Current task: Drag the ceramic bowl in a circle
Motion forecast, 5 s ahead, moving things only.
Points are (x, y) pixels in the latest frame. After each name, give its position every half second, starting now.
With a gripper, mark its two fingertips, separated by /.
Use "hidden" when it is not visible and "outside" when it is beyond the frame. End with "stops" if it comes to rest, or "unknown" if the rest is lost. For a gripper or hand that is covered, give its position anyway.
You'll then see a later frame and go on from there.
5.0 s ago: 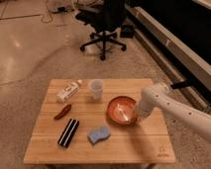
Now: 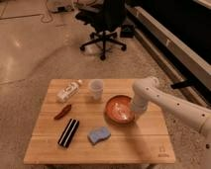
red ceramic bowl: (121, 109) (121, 109) (121, 109) (121, 109) (121, 108) (120, 107) (122, 106) (132, 103) (135, 111) (138, 120) (134, 126)
robot's right gripper: (134, 121)/(128, 117) (133, 120)/(127, 116) (133, 119)/(127, 116) (133, 119)/(126, 115) (134, 119)/(123, 113) (134, 116)/(126, 112) (135, 112)/(132, 110) (144, 112)/(142, 111) (153, 117)/(150, 116) (160, 127)/(156, 126) (146, 129)/(142, 128)

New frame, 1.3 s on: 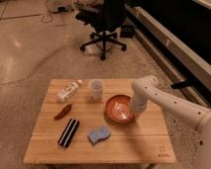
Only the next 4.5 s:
red ceramic bowl: (121, 109) (121, 109) (120, 108) (121, 106) (128, 104) (134, 108) (137, 116) (140, 125) (125, 123) (113, 119)
blue sponge: (99, 135) (99, 135) (99, 135) (99, 135) (99, 135) (99, 135) (99, 135) (99, 135) (96, 135) (91, 135)
robot's right gripper: (133, 119)/(127, 116) (135, 119)/(124, 113) (136, 118)/(125, 113) (132, 112)/(130, 111) (141, 111)/(138, 110) (149, 114)/(146, 113) (158, 122)/(155, 121) (153, 130)/(150, 129) (134, 125)/(130, 125) (126, 114)/(123, 114)

